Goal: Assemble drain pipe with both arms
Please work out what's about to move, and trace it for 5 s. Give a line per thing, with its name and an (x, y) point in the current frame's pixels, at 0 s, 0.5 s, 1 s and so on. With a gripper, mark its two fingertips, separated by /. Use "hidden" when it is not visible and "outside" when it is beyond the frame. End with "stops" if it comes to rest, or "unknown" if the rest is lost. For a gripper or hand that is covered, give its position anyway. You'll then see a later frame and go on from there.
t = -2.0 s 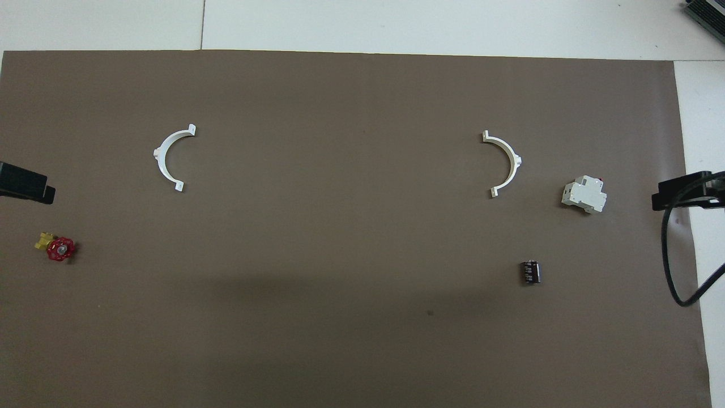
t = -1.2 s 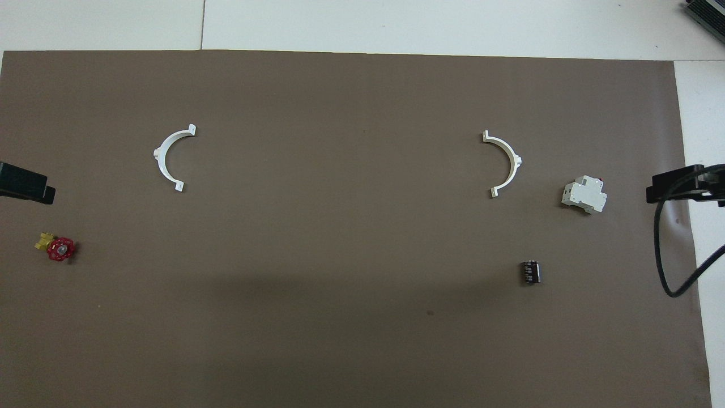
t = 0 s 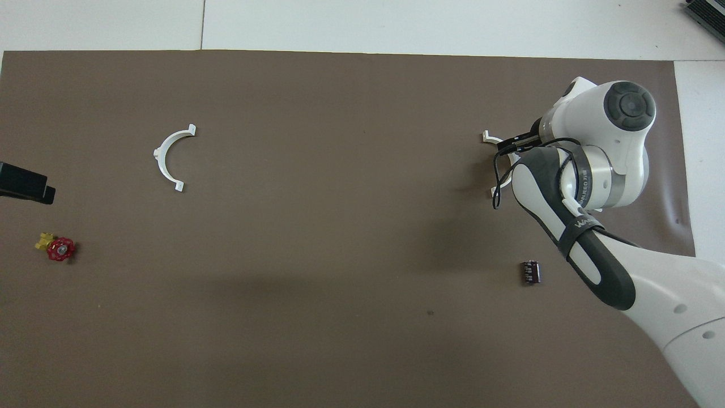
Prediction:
white half-ring pipe clamp: (502, 164) (502, 164) (501, 165) (479, 168) (437, 183) (393, 207) (376, 216) stops
robot's left gripper: (44, 195)/outside (44, 195)/outside (44, 195)/outside (44, 195)/outside (44, 195)/outside (45, 195)/outside (47, 199)/outside (59, 190)/outside (89, 163)/(32, 162) (132, 140)/(86, 139) (162, 137)/(124, 137)
robot's right gripper: (545, 138)/(507, 148) (531, 155)/(504, 163) (521, 157)/(513, 160) (501, 155)/(492, 158) (451, 178)/(442, 180) (411, 205)/(402, 206) (391, 213)/(383, 214) (393, 216)/(384, 217) (402, 211)/(372, 213) (470, 183)/(423, 181) (592, 169)/(537, 164)

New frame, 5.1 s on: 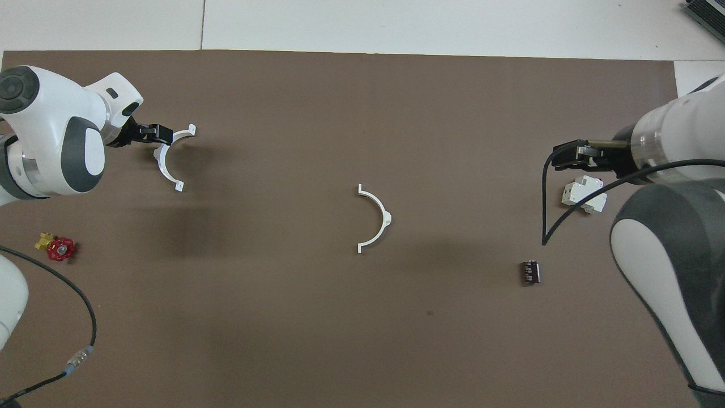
white half-ring pipe clamp: (174, 158) (174, 158) (172, 154) (209, 155) (258, 167) (302, 191) (323, 206) (335, 215) (339, 217) stops
robot's left gripper: (165, 139)/(128, 138) (175, 146)/(144, 145) (164, 151)/(155, 150) (182, 144)/(173, 143) (253, 160)/(245, 159) (294, 186)/(286, 185) (320, 203)/(312, 202) (327, 209)/(319, 208) (331, 209)/(323, 208) stops
robot's right gripper: (617, 170)/(559, 163) (722, 189)/(652, 177) outside/(666, 202) (721, 209)/(653, 204) (724, 211)/(656, 204) stops

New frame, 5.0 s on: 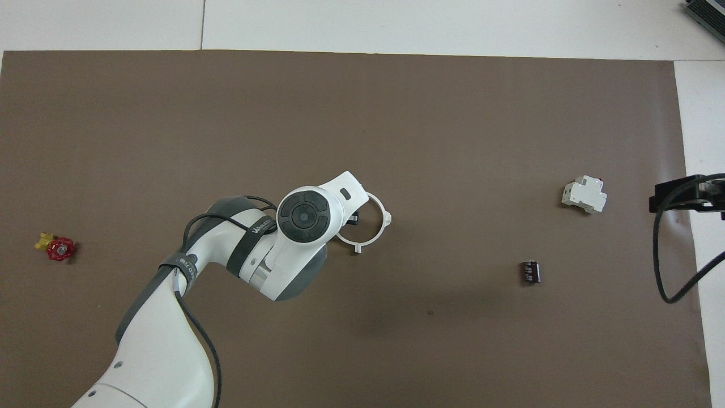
robot's left gripper: (333, 212)/(325, 211) (334, 210)/(326, 209) (334, 211)/(326, 210) (334, 211)/(326, 210) (335, 212)/(325, 211) (347, 212)/(312, 210) (323, 195)/(281, 193) (222, 184)/(173, 182) (132, 182)/(80, 178) (65, 169)/(1, 164) (33, 174)/outside

